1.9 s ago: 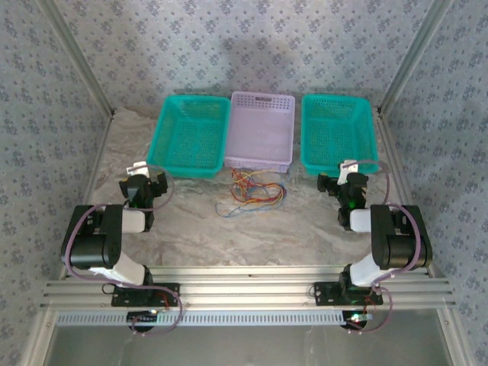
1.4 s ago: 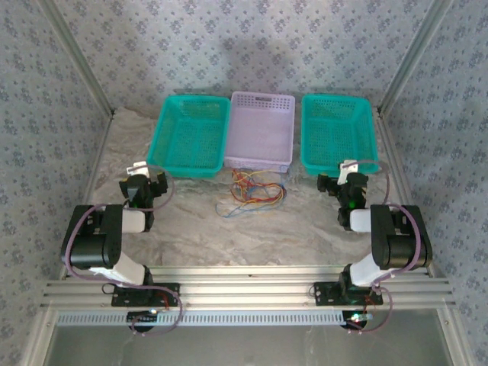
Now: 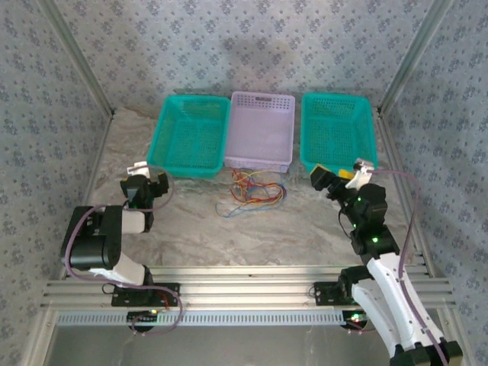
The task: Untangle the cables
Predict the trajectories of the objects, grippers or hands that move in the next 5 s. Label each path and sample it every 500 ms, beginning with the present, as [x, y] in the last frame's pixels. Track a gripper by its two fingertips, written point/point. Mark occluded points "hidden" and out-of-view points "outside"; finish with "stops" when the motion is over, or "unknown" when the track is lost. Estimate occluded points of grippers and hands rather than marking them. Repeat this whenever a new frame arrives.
red cable: [257, 191] [257, 191] [257, 191] [257, 191] [257, 191] [257, 191] [256, 191] [255, 192] [252, 192] [247, 192] [243, 192]
red cable: [254, 189] [254, 189] [254, 189] [254, 189] [254, 189] [254, 189] [254, 189] [253, 190] [250, 191] [246, 191] [242, 191]
red cable: [258, 191] [258, 191] [258, 191] [258, 191] [258, 191] [258, 191] [258, 192] [256, 192] [253, 193] [249, 193] [245, 194]
blue cable: [246, 204] [246, 204] [246, 204] [246, 204] [246, 204] [246, 204] [246, 206] [244, 208] [241, 209] [237, 211] [233, 212]
blue cable: [263, 191] [263, 191] [263, 191] [263, 191] [263, 191] [263, 191] [262, 192] [259, 193] [256, 193] [252, 193] [247, 192]
yellow cable: [256, 195] [256, 195] [256, 195] [256, 195] [256, 195] [256, 195] [256, 195] [254, 196] [252, 197] [248, 197] [244, 197]
yellow cable: [255, 188] [255, 188] [255, 188] [255, 188] [255, 188] [255, 188] [255, 188] [253, 189] [250, 189] [246, 189] [242, 189]
robot's left gripper: [132, 179]/[158, 174] [129, 174]/[156, 168] [130, 165]/[156, 154] [138, 176]/[158, 158] [158, 195]/[179, 180] [189, 201]/[210, 192] [204, 206]/[226, 200] [210, 211]/[232, 205] [214, 208]/[234, 202] [219, 204]/[231, 200] [215, 199]/[224, 195]
robot's right gripper: [317, 166]/[339, 172] [310, 170]/[333, 175] [305, 171]/[329, 175] [296, 175]/[321, 177] [267, 189]/[285, 187] [241, 195]/[256, 189] [241, 187]/[249, 184] [244, 181]/[245, 181] [243, 179]/[243, 179] stops

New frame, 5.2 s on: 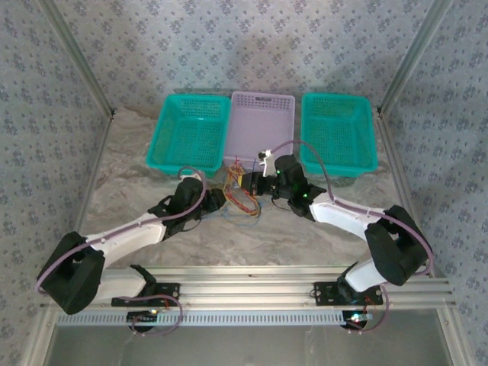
red cable: [242, 192] [237, 193] [238, 194] [241, 194] [245, 198] [244, 206] [240, 212] [240, 212] [244, 208] [251, 198] [247, 196]
red cable: [241, 191] [236, 191] [240, 193] [245, 194] [250, 199] [249, 207] [246, 213] [246, 214] [248, 208] [252, 194] [249, 194]
red cable: [243, 194] [239, 195] [242, 195] [248, 195] [252, 199] [252, 208] [248, 215] [249, 216] [254, 210] [259, 198] [255, 197]
blue cable: [231, 213] [223, 217] [224, 219] [226, 221] [228, 222] [227, 221] [221, 220] [216, 220] [219, 220] [227, 219] [227, 219]
blue cable: [246, 192] [242, 193] [247, 191] [254, 189] [267, 184] [284, 177] [296, 175] [297, 176] [275, 182] [262, 194] [258, 197]
yellow cable: [242, 197] [239, 201] [243, 206] [250, 210] [251, 215] [244, 218] [241, 215] [241, 215] [243, 213] stops
yellow cable: [240, 189] [236, 191] [237, 192] [241, 192] [244, 193] [249, 192] [256, 187] [256, 186] [251, 190] [247, 191] [244, 191]
robot's left gripper: [215, 198]/[222, 195] [216, 193]/[217, 193] [214, 191]/[214, 191] [208, 196]/[208, 196] [201, 196]/[201, 196] [199, 199]/[199, 199] [198, 198]/[198, 198] [198, 195]/[198, 195] [200, 197]/[200, 197] [205, 195]/[205, 195] [205, 191]/[205, 191]
robot's right gripper: [239, 180]/[239, 180] [238, 183]/[238, 183] [244, 181]/[244, 181] [273, 167]/[273, 167] [308, 159]/[308, 159] [340, 151]/[340, 152] [358, 147]/[359, 147] [370, 148]/[370, 149] [328, 156]/[329, 156] [280, 168]/[290, 169] [261, 188]/[273, 186]

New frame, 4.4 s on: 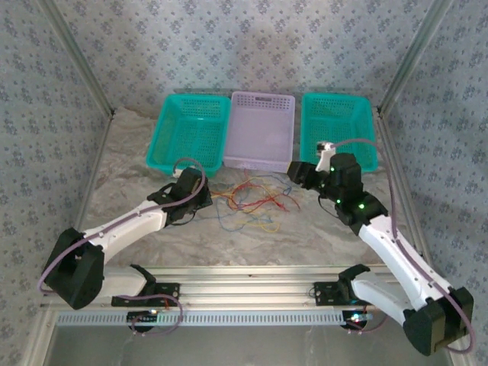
red cable: [252, 198] [247, 196] [245, 193] [252, 188] [259, 183] [291, 164] [321, 144] [337, 126] [347, 113] [333, 124] [326, 133]
red cable: [260, 198] [256, 197] [254, 196] [256, 190] [258, 185] [260, 196] [261, 206] stops
blue cable: [227, 219] [227, 219] [228, 219] [230, 220] [231, 221] [221, 228] [214, 233] stops
yellow cable: [246, 211] [245, 212] [244, 210] [247, 202] [249, 193] [241, 207] [235, 219] stops
robot's left gripper: [205, 195]/[205, 195] [205, 192]/[205, 192] [206, 192]/[206, 192] [207, 192]/[207, 192] [199, 197]/[199, 197] [191, 198]/[191, 198] [190, 202]/[190, 202] [202, 196]/[202, 196] [208, 194]/[208, 194] stops
robot's right gripper: [289, 165]/[298, 166] [262, 185]/[274, 184] [261, 200]/[275, 197] [259, 198]/[259, 198] [291, 177]/[291, 177] [325, 169]/[325, 169] [346, 156]/[346, 156] [347, 138]/[347, 139] [383, 121]/[383, 121] [366, 132]/[366, 132] [348, 139]/[348, 139]

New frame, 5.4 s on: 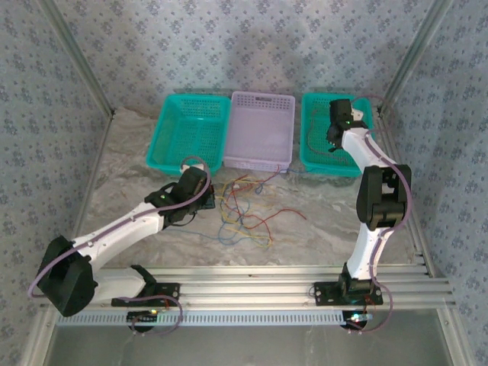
red cable: [250, 200] [250, 200] [250, 200] [250, 200] [250, 200] [264, 191] [270, 186] [258, 189] [255, 192] [252, 196] [249, 200]
red cable: [264, 205] [264, 205] [264, 205] [264, 205] [264, 205] [274, 198] [280, 190] [272, 187] [269, 193] [266, 202] [262, 207]
blue cable: [215, 233] [215, 233] [215, 233] [215, 233] [215, 233] [225, 228] [230, 225] stops
blue cable: [258, 194] [258, 194] [258, 194] [258, 194] [258, 194] [269, 195] [277, 194] [274, 194] [274, 196] [268, 199] [261, 200]
yellow cable: [239, 220] [239, 220] [239, 220] [239, 220] [239, 220] [263, 200] [291, 178] [305, 167] [291, 182] [271, 219] [264, 236]
yellow cable: [244, 194] [244, 194] [244, 194] [244, 194] [244, 194] [251, 194] [256, 191] [255, 189] [254, 192] [251, 196] [249, 197]
robot's right gripper: [340, 138]/[348, 141] [336, 114]/[354, 122] [258, 176]/[275, 172] [231, 229]/[244, 213] [243, 229]/[243, 228] [284, 173]/[284, 173] [341, 140]/[341, 140] [368, 130]/[369, 130] [343, 138]/[343, 138] [288, 158]/[298, 159] [263, 188]/[275, 187]

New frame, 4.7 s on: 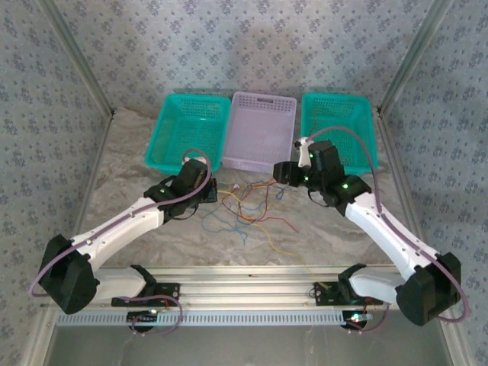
red cable: [249, 198] [249, 200] [250, 201] [258, 197] [283, 175] [309, 140] [310, 129] [292, 142] [276, 153] [267, 158] [258, 162]
blue cable: [226, 223] [226, 223] [226, 223] [227, 223] [245, 209] [277, 179] [281, 168] [276, 167] [273, 165] [267, 167] [261, 169]
robot's left gripper: [212, 187]/[212, 187] [212, 187]/[212, 187] [213, 187]/[213, 187] [210, 188]/[210, 188] [204, 191]/[204, 191] [205, 192]/[205, 192] [204, 192]/[213, 191] [208, 177]/[232, 175] [230, 180]/[250, 181] [241, 186]/[254, 188] [250, 189]/[250, 189]
robot's right gripper: [275, 169]/[288, 169] [260, 205]/[271, 205] [264, 214]/[269, 214] [282, 198]/[282, 198] [312, 166]/[312, 166] [324, 140]/[324, 140] [336, 119]/[337, 119] [311, 137]/[311, 137] [290, 144]/[290, 144] [276, 150]/[276, 150] [269, 154]/[270, 154]

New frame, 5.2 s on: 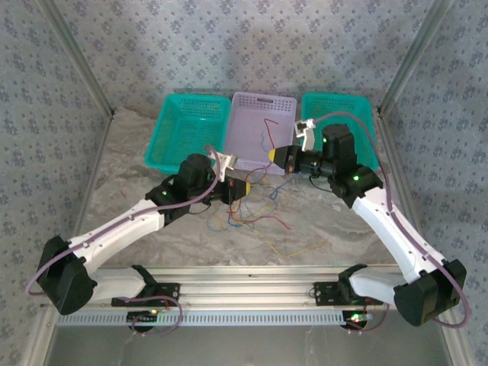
red cable: [255, 164] [254, 177] [244, 181] [243, 181] [243, 181] [230, 184] [223, 181] [218, 175] [214, 170] stops
blue cable: [258, 169] [259, 186] [256, 191] [255, 192] [257, 192] [294, 181] [293, 162] [281, 141] [271, 126] [270, 136] [270, 145]
robot's left gripper: [249, 186]/[249, 186] [246, 186]/[246, 186] [242, 186]/[242, 186] [243, 184]/[243, 184] [244, 183]/[244, 183] [231, 187]/[232, 187] [219, 187]/[219, 187] [212, 179]/[212, 179] stops
robot's right gripper: [270, 155]/[270, 155] [269, 171]/[273, 172] [266, 175]/[275, 175] [249, 191]/[259, 189] [249, 187]/[249, 187] [305, 160]/[306, 160] [330, 108]/[330, 108] [287, 78]/[287, 78] [268, 110]/[268, 110] [261, 125]/[263, 125] [266, 120]/[277, 122]

